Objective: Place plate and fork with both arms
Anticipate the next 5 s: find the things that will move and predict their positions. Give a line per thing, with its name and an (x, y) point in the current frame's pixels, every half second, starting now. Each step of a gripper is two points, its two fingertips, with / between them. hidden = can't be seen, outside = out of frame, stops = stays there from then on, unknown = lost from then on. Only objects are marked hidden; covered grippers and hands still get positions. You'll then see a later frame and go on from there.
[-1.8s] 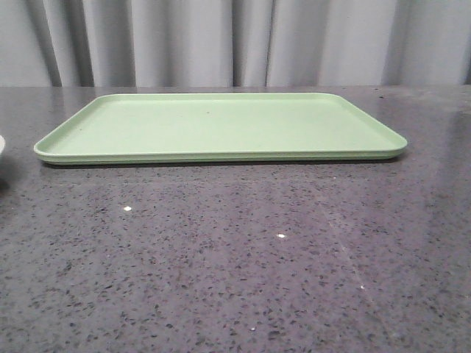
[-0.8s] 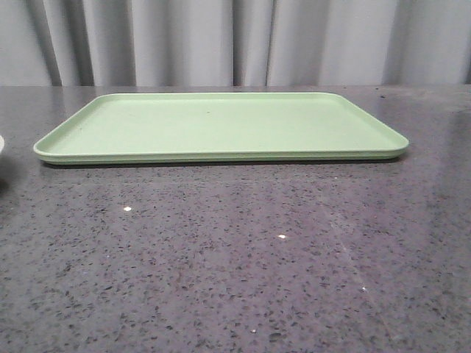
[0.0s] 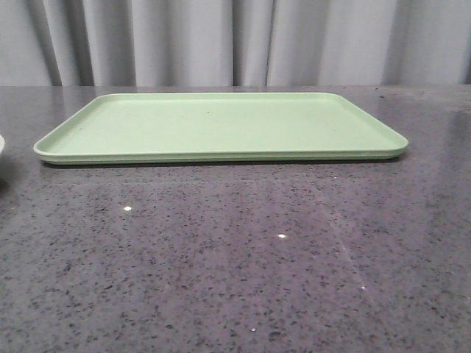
pale pink plate: (1, 145) (1, 145) (1, 145) (1, 145) (1, 145) (1, 144) (1, 145) (4, 128) (30, 85) (85, 56) (213, 74)
yellow fork: hidden hidden hidden hidden hidden hidden hidden hidden hidden (120, 59) (242, 75)
light blue spoon: hidden hidden hidden hidden hidden hidden hidden hidden hidden (80, 56) (208, 74)
robot's left gripper: outside outside outside outside outside outside outside outside outside outside (135, 76)/(137, 75)

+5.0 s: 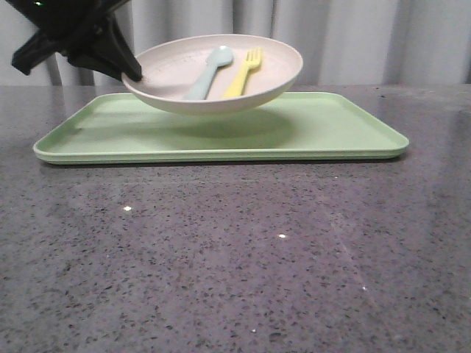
pale pink plate: (213, 74) (219, 93) (225, 111) (226, 115) stops
yellow fork: (242, 75) (246, 93) (251, 111) (252, 115) (252, 115) (252, 115) (252, 115) (255, 114) (259, 113) (264, 112) (308, 43)
light blue spoon: (208, 74) (214, 91) (220, 109) stops
robot's left gripper: (135, 76)/(137, 75) (150, 94)/(151, 93) (152, 116)/(158, 112) (133, 91)/(155, 78) (47, 7)/outside outside outside stops
robot's right gripper: outside outside outside outside outside outside (257, 26)/(301, 31) (241, 101)/(284, 103) (248, 115)/(276, 116) (257, 111)/(264, 112) (302, 31)/(309, 31)

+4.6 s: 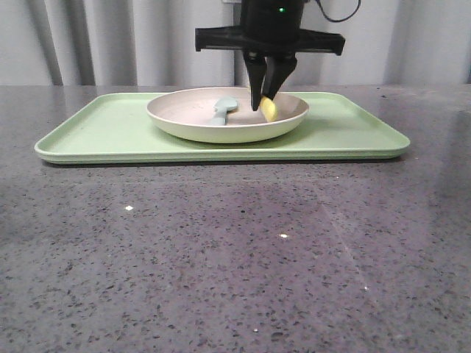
yellow fork: (265, 104) (319, 28) (341, 82) (329, 109) (321, 126) stops
robot's right gripper: (259, 101)/(265, 101) (315, 30)/(322, 30) (336, 85)/(343, 85) (321, 105)/(344, 105) (331, 63)/(357, 63) outside/(426, 1) outside outside stops

